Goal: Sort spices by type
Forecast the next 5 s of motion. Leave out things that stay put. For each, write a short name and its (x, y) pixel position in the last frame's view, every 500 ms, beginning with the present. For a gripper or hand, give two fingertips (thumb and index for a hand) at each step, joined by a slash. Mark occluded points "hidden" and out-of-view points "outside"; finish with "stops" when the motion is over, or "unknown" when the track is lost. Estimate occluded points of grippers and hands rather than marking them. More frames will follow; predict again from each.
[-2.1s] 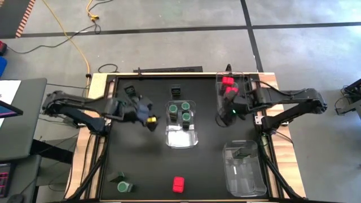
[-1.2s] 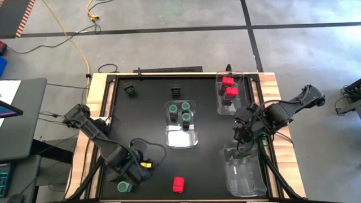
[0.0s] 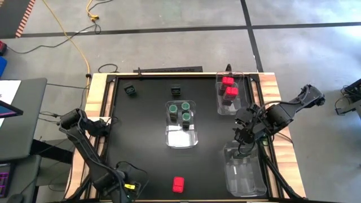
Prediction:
robot's left gripper: (118, 186)/(129, 190) (120, 189)/(128, 192) (145, 169)/(152, 173) (160, 120)/(163, 126) (167, 118)/(167, 125) (168, 120)/(168, 127) (172, 121)/(172, 127) (174, 119)/(174, 127) (171, 119)/(172, 128) (172, 116)/(174, 126) (171, 119)/(174, 131)
robot's right gripper: (233, 130)/(239, 118) (233, 130)/(239, 118) (233, 129)/(239, 117) (229, 124)/(237, 114) (228, 117)/(237, 108) (228, 115)/(237, 107) (228, 114)/(238, 106) (228, 115)/(238, 106) (228, 115)/(238, 106) (228, 115)/(237, 106) (229, 121)/(236, 110)

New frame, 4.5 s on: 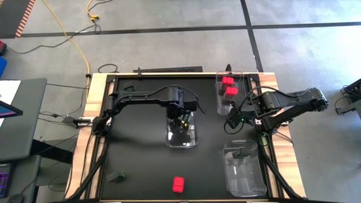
robot's left gripper: (172, 116)/(174, 126) (171, 119)/(174, 131) (166, 142)/(173, 150) (160, 148)/(168, 154) (162, 144)/(168, 153) (157, 155)/(157, 165) (151, 157)/(149, 168) (150, 159)/(148, 169) (149, 159)/(148, 169) (148, 161)/(146, 171) (150, 159)/(149, 169)
robot's right gripper: (228, 115)/(237, 106) (229, 121)/(236, 110) (228, 136)/(233, 124) (225, 141)/(228, 128) (210, 156)/(208, 141) (190, 176)/(183, 162) (186, 189)/(174, 182) (185, 188)/(172, 183) (184, 188)/(171, 183) (184, 182)/(175, 171) (193, 178)/(191, 164)

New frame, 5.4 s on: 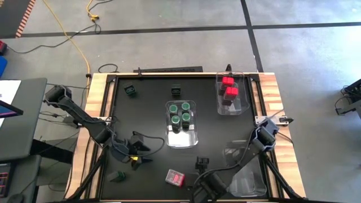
red-lidded spice tin: (175, 178) (175, 178) (175, 178) (175, 178) (175, 178) hidden (178, 176) (181, 174) (184, 171) (186, 168) (188, 165)
robot's left gripper: (151, 152)/(152, 161) (150, 146)/(154, 157) (154, 150)/(155, 162) (173, 162)/(169, 180) (178, 171)/(170, 187) (173, 169)/(168, 182) (174, 170)/(170, 182) (174, 150)/(171, 166) (180, 169)/(174, 183) (184, 165)/(178, 177) (185, 162)/(180, 174)
robot's right gripper: (196, 182)/(197, 167) (199, 182)/(200, 167) (212, 169)/(221, 157) (208, 167)/(217, 156) (207, 169)/(216, 158) (206, 169)/(216, 159) (207, 171)/(217, 160) (210, 184)/(216, 168) (198, 180)/(198, 161) (195, 173)/(190, 158) (194, 167)/(189, 152)

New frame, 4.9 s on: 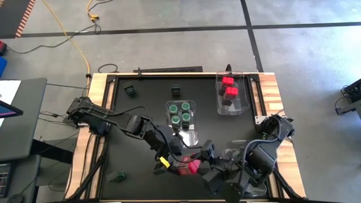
red-lidded spice tin: (187, 166) (188, 165) (188, 165) (192, 160) (198, 151) (197, 142) (184, 109) (222, 87) (232, 98) (232, 101) (231, 103)
robot's left gripper: (185, 162)/(179, 175) (186, 162)/(180, 174) (186, 161)/(180, 175) (186, 153)/(182, 169) (174, 142)/(170, 157) (167, 128)/(161, 142) (153, 116)/(151, 127) (149, 105)/(151, 116) (148, 103)/(151, 114) stops
robot's right gripper: (195, 168)/(190, 154) (194, 165)/(188, 152) (193, 164)/(189, 153) (197, 161)/(195, 149) (199, 159)/(201, 146) (200, 151)/(205, 140) (187, 116)/(188, 106) (221, 86)/(224, 77) (236, 101)/(238, 93) (234, 105)/(234, 97) (234, 108)/(234, 100)

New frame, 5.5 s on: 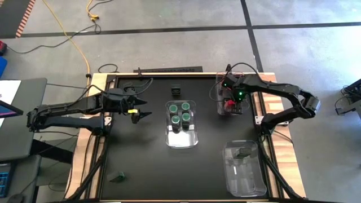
dark green square spice container: (176, 91) (176, 91) (176, 91) (176, 91) (176, 91) (176, 91) (176, 91) (178, 89) (189, 93) (216, 111) (237, 143)
human hand: outside outside outside outside (203, 202)/(205, 198) (194, 202)/(194, 193) (188, 202)/(187, 190) (189, 202)/(188, 193) (190, 202)/(190, 197) outside outside
robot's right gripper: (233, 108)/(233, 99) (231, 108)/(232, 98) (232, 105)/(234, 94) (212, 78)/(221, 69) (179, 80)/(181, 68) (175, 90)/(174, 78) (175, 93)/(174, 84) (174, 93)/(174, 87) (178, 79)/(179, 74) (204, 98)/(205, 92) (240, 145)/(240, 139)

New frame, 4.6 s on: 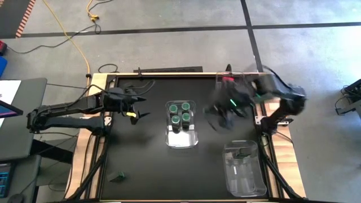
dark green square spice container: (221, 115) (241, 149) (236, 154) (232, 153) stops
robot's left gripper: (147, 100)/(150, 112) (148, 105)/(151, 117) (148, 105)/(150, 118) (148, 106)/(150, 118) (147, 106)/(150, 118) (146, 107)/(149, 119) (146, 107)/(149, 119) (146, 107)/(149, 119) (146, 107)/(149, 119) (146, 107)/(150, 118) (139, 96)/(148, 103)
robot's right gripper: (210, 109)/(211, 103) (241, 151)/(242, 144) (234, 160)/(234, 154) (231, 158)/(230, 152) (230, 158)/(229, 152) (231, 156)/(230, 150) (231, 157)/(230, 149) (232, 157)/(231, 148) (233, 158)/(231, 146) (237, 154)/(236, 142) (230, 134)/(233, 122)

